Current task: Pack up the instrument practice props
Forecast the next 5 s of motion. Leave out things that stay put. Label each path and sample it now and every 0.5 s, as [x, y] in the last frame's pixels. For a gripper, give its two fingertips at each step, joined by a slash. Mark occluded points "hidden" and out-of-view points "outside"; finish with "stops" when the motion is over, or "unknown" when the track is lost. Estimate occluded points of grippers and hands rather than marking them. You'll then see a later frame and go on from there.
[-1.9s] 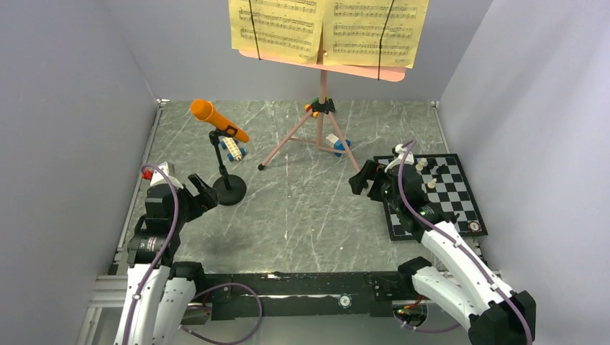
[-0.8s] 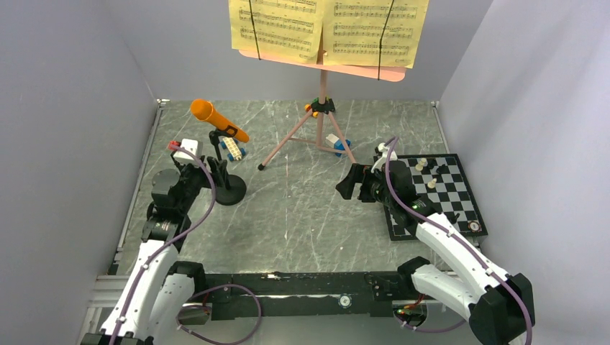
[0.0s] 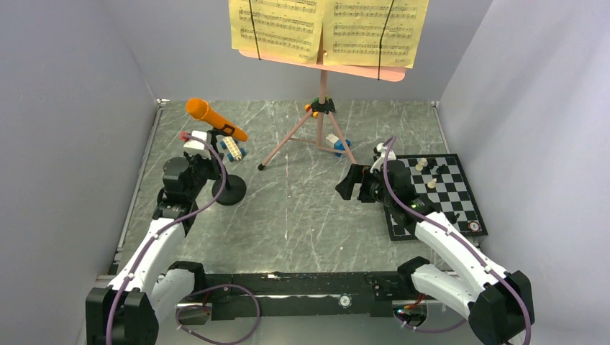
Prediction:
orange toy microphone: [214, 118] [221, 124] [247, 140] [263, 145] [272, 146] [274, 147] [274, 147] [273, 145] stops
black microphone stand: [225, 176] [240, 181] [260, 193] [269, 197] stops
robot's left gripper: [219, 153]/[221, 153] [232, 158]/[232, 158] [256, 175]/[257, 175] [267, 178]/[267, 178] [268, 176]/[276, 178] [260, 171]/[278, 178] [268, 170]/[278, 177] [276, 176]/[276, 176] stops
robot's right gripper: [337, 186]/[361, 187] [330, 192]/[352, 191] [306, 200]/[328, 194] [299, 203]/[321, 195] [296, 203]/[318, 195] [296, 209]/[318, 197] [291, 208]/[310, 195] [285, 206]/[302, 194] [274, 204]/[286, 195] [276, 194]/[276, 194] [277, 194]/[277, 193]

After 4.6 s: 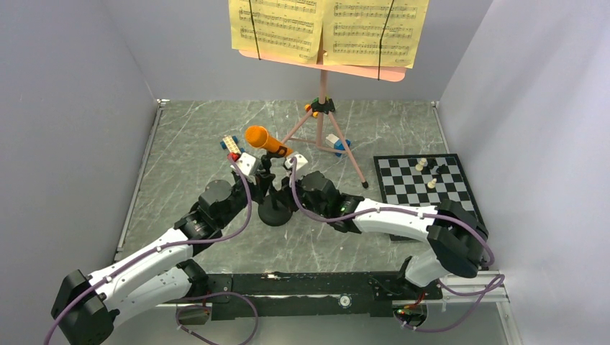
robot's right gripper: [276, 195]/[276, 194] [277, 194]/[277, 193] [274, 200]/[281, 192] [282, 189]/[301, 176] [277, 198]/[290, 197] [275, 196]/[280, 200] [274, 196]/[276, 199] [274, 195]/[278, 197] [274, 196]/[282, 193] [274, 192]/[283, 193] [275, 197]/[280, 198]

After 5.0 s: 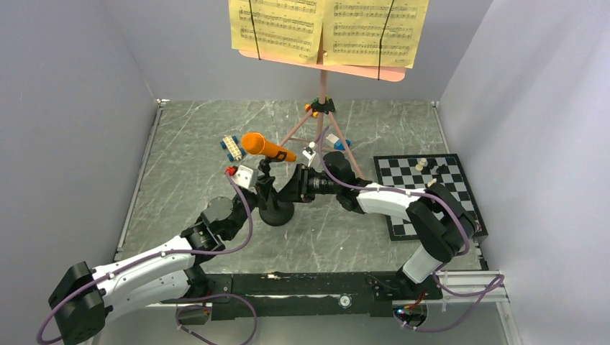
orange toy microphone: [266, 147] [264, 146] [265, 144] [272, 140] [279, 136] [280, 149] [282, 163] [280, 161] [277, 160] stops
robot's left gripper: [272, 176]/[273, 176] [272, 175]/[272, 176] [272, 175]/[273, 175] [277, 173]/[277, 173] [280, 170]/[281, 171] [281, 188]/[281, 188] [277, 188]/[280, 190] [266, 187]/[286, 198] [260, 184]/[281, 195] [260, 170]/[277, 177] [273, 173]/[276, 175]
robot's right gripper: [275, 197]/[280, 198] [277, 197]/[278, 197] [278, 196]/[278, 195] [278, 200]/[293, 187] [298, 194]/[315, 185] [304, 197]/[320, 189] stops

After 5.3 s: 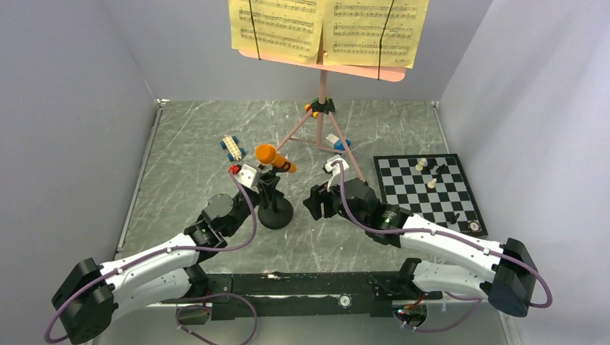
orange toy microphone: [274, 158] [273, 170] [273, 174] [273, 176] [275, 172] [289, 162] [326, 149] [327, 157] [309, 165] [295, 175] [280, 174]
black microphone stand: [274, 201] [275, 205] [276, 206] [278, 209] stops
robot's left gripper: [273, 173]/[278, 176] [274, 185]/[279, 187] [274, 189]/[279, 191] [277, 191]/[281, 193] [278, 191]/[282, 194] [278, 192]/[282, 194] [271, 189]/[284, 196] [262, 172]/[287, 185] [278, 166]/[295, 191] [293, 179]/[302, 204] [288, 184]/[292, 192]
robot's right gripper: [304, 201]/[320, 191] [298, 192]/[314, 179] [281, 186]/[299, 166] [271, 190]/[285, 170] [270, 176]/[278, 166] [285, 162]/[296, 156] [319, 148]/[332, 144] [324, 160]/[336, 155] [295, 162]/[304, 155] [283, 177]/[290, 169] [275, 181]/[287, 166]

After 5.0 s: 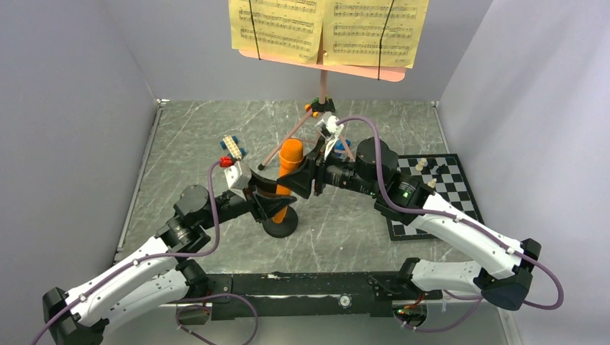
orange toy microphone: [287, 177] [217, 144] [221, 146] [240, 140] [238, 141] [224, 141] [210, 137] stops
white brick car with blue wheels: [233, 148] [233, 148] [233, 148] [233, 148] hidden [210, 145] [195, 144] stops
robot's left gripper: [291, 186]/[295, 194] [223, 151]/[233, 151] [222, 166]/[230, 163] [247, 152]/[254, 150] [239, 150]/[246, 148] [223, 152]/[231, 149] [210, 147]/[217, 144] [206, 147]/[215, 143] [206, 147]/[219, 141] [202, 147]/[219, 138] [219, 165]/[242, 158]
robot's right gripper: [277, 179]/[286, 168] [289, 176]/[310, 159] [312, 189]/[334, 173] [313, 195]/[335, 180] [314, 192]/[337, 178] [315, 191]/[339, 177] [318, 189]/[341, 176] [318, 189]/[342, 176] [319, 190]/[343, 177] [319, 190]/[344, 177] [323, 194]/[347, 182]

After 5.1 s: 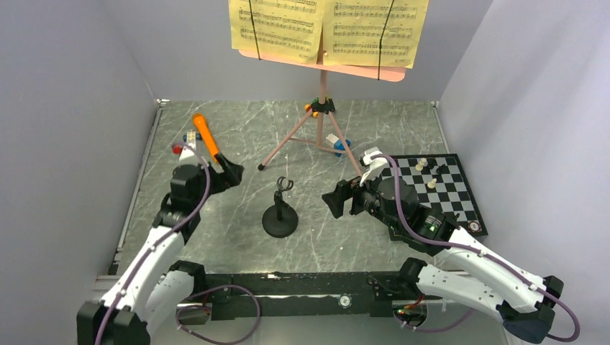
black microphone stand: [280, 213] [280, 213] [280, 213] [280, 213] [279, 211] [249, 184] [201, 180] [173, 180] [174, 174] stops
robot's left gripper: [218, 173]/[241, 166] [235, 202]/[252, 204] [261, 215]/[278, 227] [269, 204]/[285, 216] [282, 205]/[283, 206] [250, 179]/[253, 179] [185, 185]/[188, 183] [163, 173]/[166, 171] [160, 165]/[175, 159] [156, 180]/[181, 166] [163, 175]/[190, 159]

